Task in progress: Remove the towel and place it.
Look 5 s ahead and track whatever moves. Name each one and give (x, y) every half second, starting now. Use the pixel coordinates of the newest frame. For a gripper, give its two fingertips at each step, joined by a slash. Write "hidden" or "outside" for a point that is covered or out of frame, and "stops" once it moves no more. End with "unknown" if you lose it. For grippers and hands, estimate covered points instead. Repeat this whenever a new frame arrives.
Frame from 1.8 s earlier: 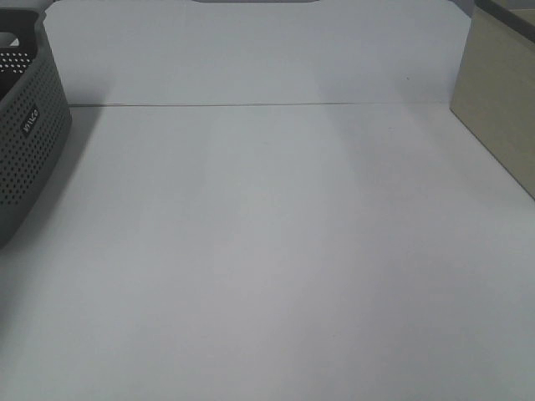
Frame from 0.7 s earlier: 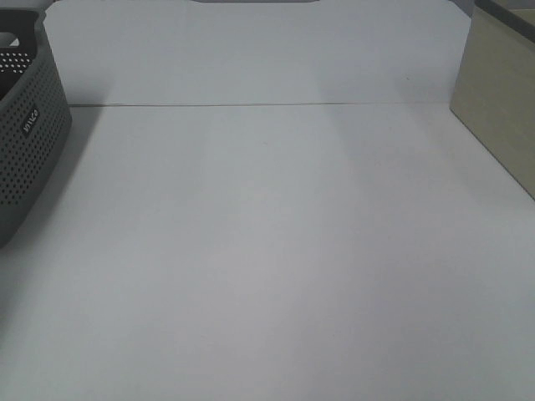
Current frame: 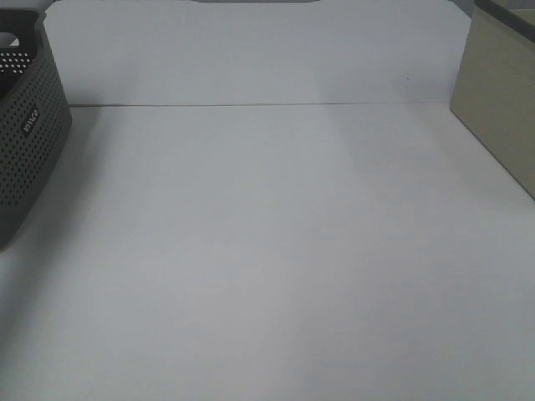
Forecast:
brown towel: hidden hidden hidden (150, 50) (152, 57) (152, 53) (156, 56) (162, 61) (166, 61) (167, 48) (269, 89)
right gripper: outside outside outside (524, 119)/(533, 97) (390, 72)/(417, 33) (304, 67)/(332, 31) (235, 96)/(264, 63) (239, 102)/(261, 77) (247, 89)/(253, 77) outside outside

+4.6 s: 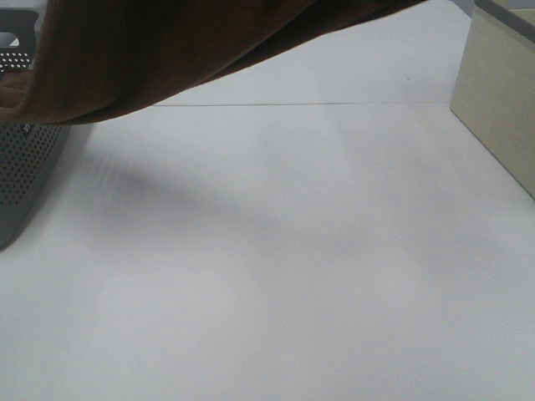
brown towel: (167, 45) (287, 96) (296, 100) (288, 84) (257, 70) (254, 61) (260, 66) (266, 71) (261, 74) (257, 84) (267, 128)

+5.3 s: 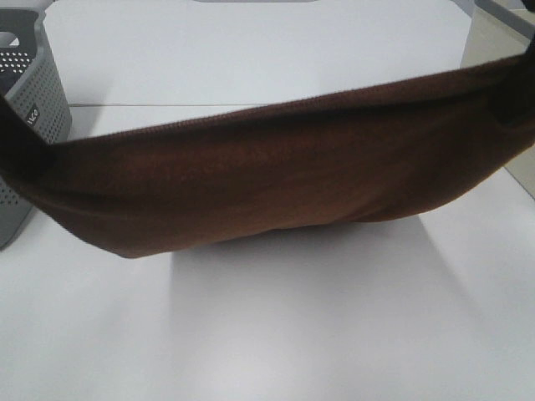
brown towel: (276, 163) (295, 224) (313, 286) (310, 286) stops
left gripper: (40, 170)/(47, 162) outside outside outside outside outside outside (257, 358)/(237, 352) (226, 270)/(194, 271) (194, 182)/(150, 190) (199, 152)/(155, 164)
right gripper: (500, 117)/(495, 107) outside outside outside outside outside outside (453, 354)/(513, 348) (425, 261)/(477, 262) (397, 169)/(442, 175) (381, 142)/(420, 150)

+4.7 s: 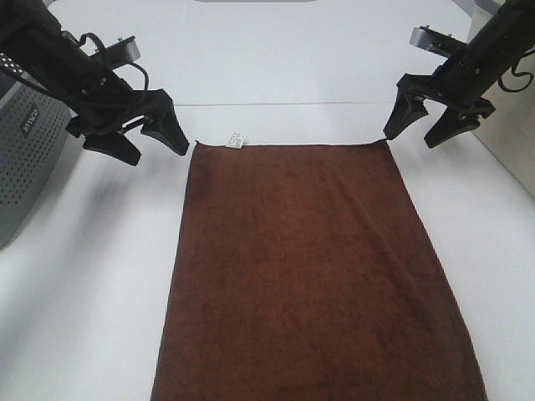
brown towel: (308, 286) (308, 286) (308, 286) (308, 286) (306, 284) (304, 282) (300, 277) (291, 265) (285, 255) stops
left gripper: (184, 153)/(135, 163) (206, 152)/(164, 164) (220, 153)/(183, 165) (230, 154)/(196, 165) (229, 155)/(204, 163) (222, 156)/(210, 161) (217, 146)/(213, 149) (214, 109)/(211, 112) (211, 84)/(208, 88) (216, 84)/(213, 88) (227, 88)/(225, 93)
right gripper: (388, 138)/(430, 146) (377, 145)/(416, 152) (371, 145)/(408, 152) (367, 142)/(402, 150) (370, 143)/(396, 149) (377, 146)/(389, 149) (379, 138)/(383, 139) (373, 103)/(376, 105) (368, 75)/(371, 78) (364, 72)/(367, 75) (360, 82)/(364, 85)

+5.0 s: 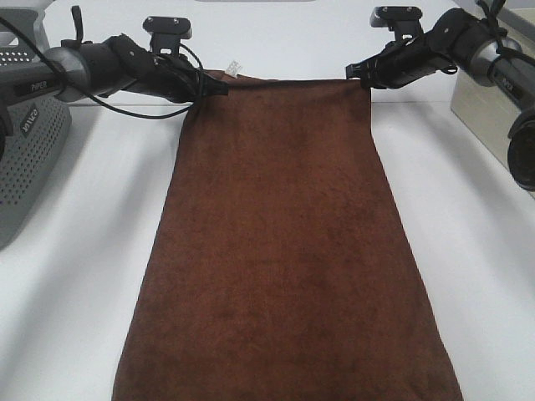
left gripper: (227, 88)/(225, 93) (228, 98)/(225, 102) (230, 98)/(227, 103) (226, 96)/(223, 103) (227, 103)/(224, 110) (224, 111)/(221, 117) (225, 83)/(223, 91) (227, 64)/(224, 72) outside outside outside
right gripper: (360, 82)/(364, 85) (359, 89)/(362, 92) (357, 81)/(360, 84) (351, 91)/(360, 98) (353, 91)/(364, 98) (352, 96)/(364, 102) (353, 72)/(368, 75) (382, 33)/(416, 33) outside outside outside

